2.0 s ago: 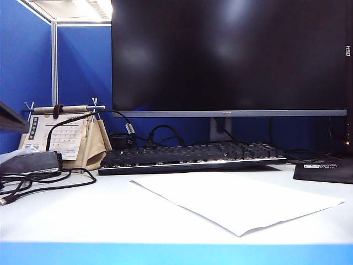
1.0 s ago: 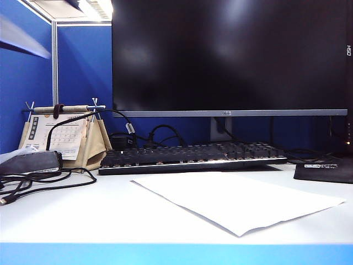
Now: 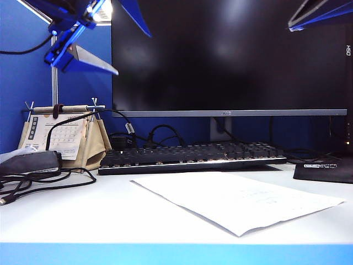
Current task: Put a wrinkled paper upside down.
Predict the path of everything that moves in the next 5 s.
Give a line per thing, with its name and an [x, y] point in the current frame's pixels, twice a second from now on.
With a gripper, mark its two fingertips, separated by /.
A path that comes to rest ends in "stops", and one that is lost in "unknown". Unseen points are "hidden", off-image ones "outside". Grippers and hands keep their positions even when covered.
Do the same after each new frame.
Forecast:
wrinkled white paper sheet: [234, 198] [234, 198] [234, 198] [234, 198] [234, 198] [234, 198] [234, 198] [234, 198] [234, 198] [235, 198] [241, 199]
robot's left gripper: [121, 77]/[153, 41] [102, 104]/[141, 73] [132, 148]/[168, 111] [130, 149]/[156, 120] [128, 149]/[141, 137] [125, 189]/[157, 157] [149, 177]/[174, 144] [136, 187]/[170, 159] [130, 185]/[165, 159] [138, 188]/[171, 161] [155, 188]/[184, 157]
robot's right gripper: [294, 23]/[295, 24] [280, 58]/[281, 59] [280, 58]/[281, 58] [279, 63]/[283, 68] [278, 62]/[284, 68] [277, 61]/[283, 67] [277, 61]/[283, 66] [276, 62]/[282, 68] [277, 63]/[282, 69] [279, 68]/[285, 74] [279, 68]/[285, 74]

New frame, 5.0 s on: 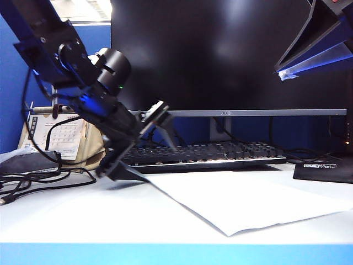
wrinkled white paper sheet: [241, 199] [255, 200] [259, 200] [269, 200] [253, 172] [211, 117] [191, 122] [234, 120] [207, 70] [176, 110] [165, 158]
robot's left gripper: [156, 188]/[184, 157] [173, 187]/[185, 172] [179, 179]/[180, 179] [194, 164]/[194, 164] [209, 114]/[209, 114] [204, 41]/[205, 41] [228, 31]/[229, 31] [272, 25]/[272, 24] outside outside [231, 31]/[231, 31]
robot's right gripper: [279, 68]/[285, 74] [279, 68]/[285, 74] [280, 68]/[285, 74] [280, 68]/[285, 74] [288, 74]/[297, 81] [303, 75]/[313, 82] [304, 78]/[314, 85] [319, 69]/[329, 75] [326, 49]/[336, 55] [326, 48]/[336, 54] [330, 42]/[340, 49]

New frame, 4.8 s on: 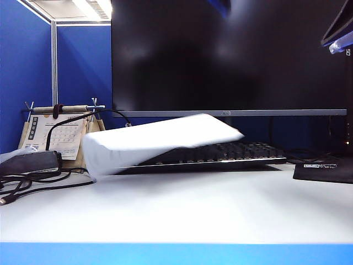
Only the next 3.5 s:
wrinkled white paper sheet: [154, 141] [185, 193] [193, 206] stops
robot's left gripper: [232, 12]/[233, 12] [218, 43]/[220, 42] outside outside [0, 48]/[3, 47] outside outside outside
robot's right gripper: [328, 41]/[338, 47] [328, 38]/[337, 45] outside outside outside outside outside outside

